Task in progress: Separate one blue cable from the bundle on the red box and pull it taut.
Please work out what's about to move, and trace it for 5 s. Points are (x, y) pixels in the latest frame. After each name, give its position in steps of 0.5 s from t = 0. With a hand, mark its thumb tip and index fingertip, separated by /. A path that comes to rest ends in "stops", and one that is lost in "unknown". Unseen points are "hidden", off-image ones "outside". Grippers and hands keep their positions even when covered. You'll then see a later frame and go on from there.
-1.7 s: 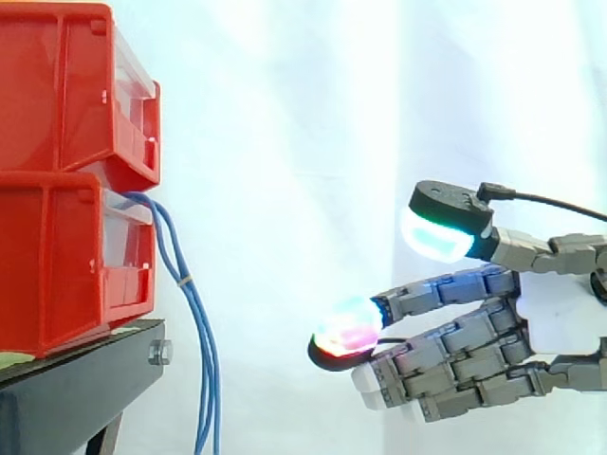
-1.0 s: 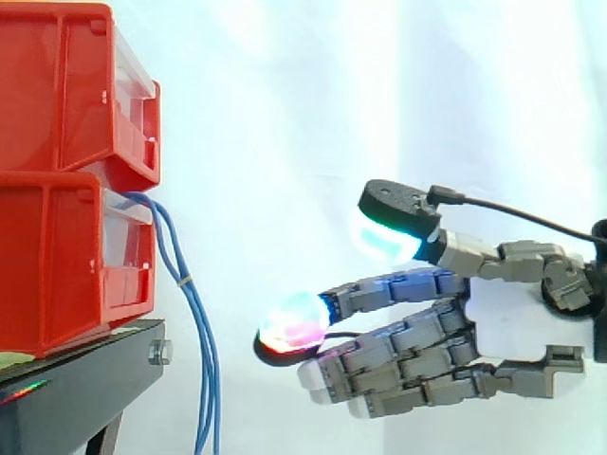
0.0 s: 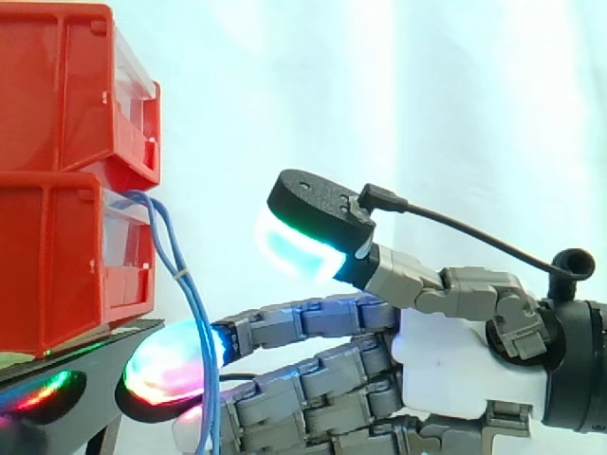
blue cable: (199, 304) (216, 300) (232, 295) (241, 290) (244, 289) (248, 291) (274, 283) (287, 251) (289, 238) stops
blue cable with a tie: (196, 306) (214, 302) (233, 297) (242, 293) (246, 292) (251, 293) (281, 288) (295, 256) (300, 243) (306, 248) (312, 252)
blue cable: (194, 310) (212, 302) (229, 295) (238, 291) (242, 291) (245, 293) (270, 283) (283, 250) (286, 239) (288, 241) (290, 243)
five-fingered robot hand: (286, 248)/(166, 363) (277, 244)/(175, 340) (267, 240)/(184, 317) (258, 229)/(188, 301) (263, 245)/(198, 308) (278, 282)/(216, 326) (301, 277)/(253, 325) (291, 202)/(248, 270) (287, 163)/(239, 247) (290, 155)/(242, 247) (294, 146)/(246, 247)

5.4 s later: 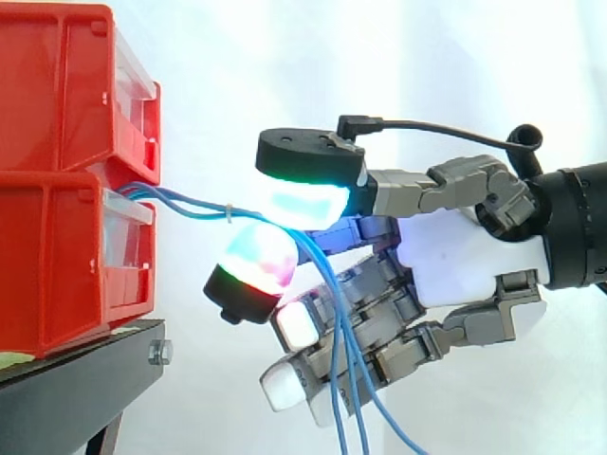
blue cable: (303, 243) (321, 241) (336, 232) (355, 209) stops
blue cable with a tie: (320, 254) (321, 240) (341, 236) (362, 207) (354, 213) (351, 217) (351, 204) (316, 222) (271, 248) (235, 270) (229, 277)
blue cable: (302, 244) (317, 241) (333, 233) (348, 205) (345, 205) (346, 206) (354, 207) (355, 207) (355, 207) (353, 209) (350, 212)
five-fingered robot hand: (289, 206)/(261, 252) (314, 213)/(280, 242) (316, 142)/(282, 242) (327, 159)/(297, 207) (334, 170)/(300, 205) (340, 172)/(301, 204) (337, 166)/(303, 209) (336, 166)/(306, 210) (334, 168)/(308, 211) (337, 173)/(309, 211) (345, 166)/(307, 213)

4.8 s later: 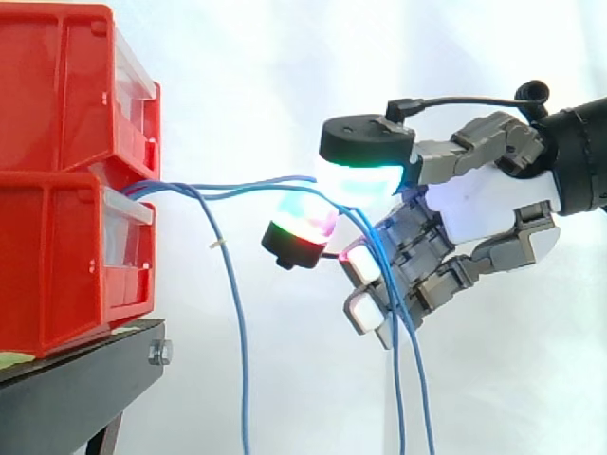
blue cable: (356, 209) (358, 209) (363, 204) (366, 202) (369, 214) (357, 216) (348, 217) (329, 253) (310, 271) (288, 249) (293, 257)
blue cable with a tie: (231, 275) (225, 280) (221, 280) (220, 280) (216, 283) (209, 287) (164, 302) (172, 301) (184, 299) (191, 297) (187, 296)
blue cable: (346, 212) (355, 210) (360, 214) (362, 216) (357, 229) (339, 254) (198, 292) (176, 304) (184, 305) (191, 304) (186, 303)
five-fingered robot hand: (350, 187)/(307, 211) (337, 135)/(306, 215) (340, 166)/(317, 205) (339, 163)/(319, 204) (356, 192)/(335, 229) (364, 205)/(336, 238) (365, 209)/(337, 242) (365, 253)/(339, 286) (351, 276)/(320, 306) (327, 256)/(291, 283) (328, 266)/(291, 294)

